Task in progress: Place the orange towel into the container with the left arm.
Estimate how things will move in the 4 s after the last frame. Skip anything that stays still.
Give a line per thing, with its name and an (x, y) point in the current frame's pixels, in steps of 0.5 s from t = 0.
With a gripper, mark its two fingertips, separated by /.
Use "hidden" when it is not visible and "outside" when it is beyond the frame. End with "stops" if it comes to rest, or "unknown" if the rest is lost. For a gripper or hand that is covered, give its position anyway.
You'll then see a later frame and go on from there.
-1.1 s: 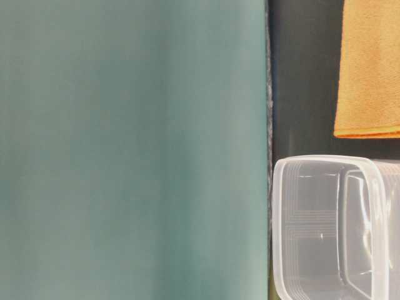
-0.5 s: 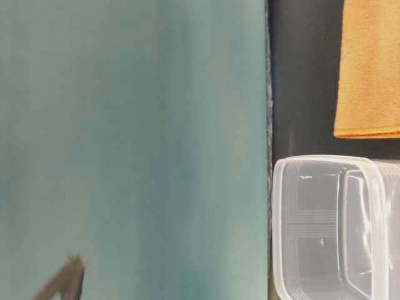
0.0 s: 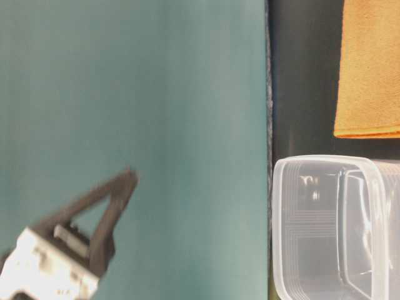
orange towel: (373, 69) (373, 69) (373, 69) (373, 69) (314, 80) (203, 136) (209, 229) (254, 240) (345, 250)
robot gripper: (135, 176)/(129, 170) outside outside outside outside (177, 119)/(173, 115) (188, 218)/(183, 214) (220, 235)/(213, 229) (242, 239)/(223, 226)

